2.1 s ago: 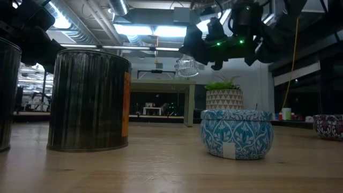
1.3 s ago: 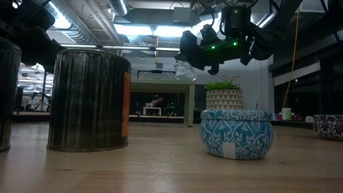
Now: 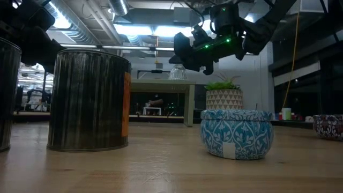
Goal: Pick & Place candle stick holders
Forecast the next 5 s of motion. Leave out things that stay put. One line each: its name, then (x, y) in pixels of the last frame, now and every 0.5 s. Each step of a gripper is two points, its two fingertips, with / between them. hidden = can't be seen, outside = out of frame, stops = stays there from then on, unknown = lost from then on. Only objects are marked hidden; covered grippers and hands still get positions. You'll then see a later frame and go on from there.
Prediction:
clear glass candlestick holder: (179, 66) (180, 66) (179, 66) (180, 66) (181, 66) (184, 66) stops
robot's right gripper: (169, 58)/(176, 62) (172, 59)/(178, 62) (170, 58)/(176, 60) (171, 58)/(177, 61) (172, 52)/(181, 57) (172, 55)/(182, 60) (172, 52)/(182, 58) (172, 50)/(182, 57) (167, 45)/(176, 51) (167, 35)/(176, 40) (196, 35)/(197, 35)

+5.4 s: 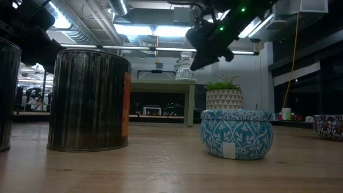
robot's right gripper: (192, 65)/(192, 65) (188, 64)/(188, 64) (185, 63)/(185, 63) (203, 59)/(203, 59) (193, 71)/(193, 71) (195, 70)/(195, 70) (236, 33)/(236, 33) (268, 20)/(265, 30) outside/(273, 36) outside/(333, 45) outside

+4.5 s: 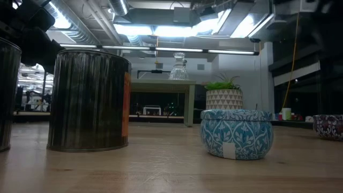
maroon floral candle tin: (335, 127) (335, 127) (335, 127) (335, 127) (333, 127) (322, 124) (304, 123) (275, 114) (237, 115) (205, 115) (188, 107)
robot's right gripper: outside/(333, 45) outside outside/(336, 83) (340, 119)/(336, 116) (339, 122)/(335, 120) (320, 116)/(318, 121) (296, 116)/(298, 121) (274, 107)/(273, 113) (239, 111)/(234, 116) (204, 109)/(200, 108) (185, 100)/(181, 99)

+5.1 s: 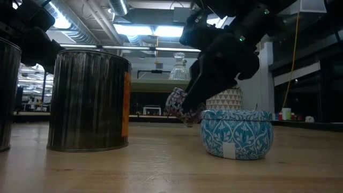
maroon floral candle tin: (185, 106) (185, 106) (193, 112) (191, 110) (185, 105) stops
robot's left gripper: (80, 59)/(79, 58) (80, 59)/(79, 58) (80, 59)/(79, 58) (80, 59)/(79, 58) (80, 59)/(79, 58) (80, 59)/(79, 58) (80, 59)/(79, 58) (80, 59)/(79, 58) (80, 59)/(79, 58) (82, 54)/(81, 54) (83, 50)/(82, 48)
robot's right gripper: (186, 101)/(182, 99) (186, 101)/(182, 99) (195, 107)/(189, 105) (191, 104)/(188, 104) (184, 98)/(183, 100) (183, 98)/(183, 100) (184, 98)/(182, 100) (186, 100)/(184, 101) stops

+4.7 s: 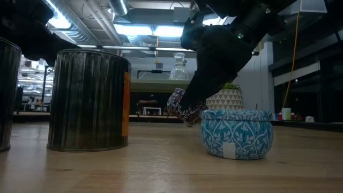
maroon floral candle tin: (187, 106) (187, 106) (187, 106) (187, 106) (188, 106) (174, 72) (161, 39) (153, 17) (151, 14) (145, 14) (128, 25)
robot's left gripper: (83, 51)/(82, 50) (84, 50)/(83, 49) (85, 52)/(84, 51) (88, 47)/(82, 40) (109, 30)/(101, 26) (140, 15)/(130, 17) (146, 12)/(126, 15) (151, 9)/(130, 16) (155, 8)/(138, 18) (150, 5)/(135, 13) (124, 25)/(111, 29)
robot's right gripper: (184, 99)/(185, 102) (184, 98)/(185, 102) (185, 98)/(186, 102) (185, 98)/(186, 103) (185, 97)/(186, 103) (164, 41)/(162, 65) outside/(147, 32) outside/(144, 25) outside/(142, 22) outside/(142, 25) outside/(144, 35)

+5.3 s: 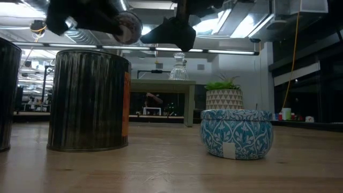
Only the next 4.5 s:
maroon floral candle tin: (126, 28) (140, 53) (141, 65) (142, 70) (142, 70) (142, 70) (141, 72) stops
robot's left gripper: (126, 24)/(122, 32) (138, 48)/(137, 57) (139, 61)/(138, 69) (138, 65)/(138, 74) (139, 64)/(139, 75) (141, 59)/(143, 70) (139, 61)/(143, 69) (139, 53)/(143, 59) (125, 52)/(129, 55) (125, 59)/(130, 61)

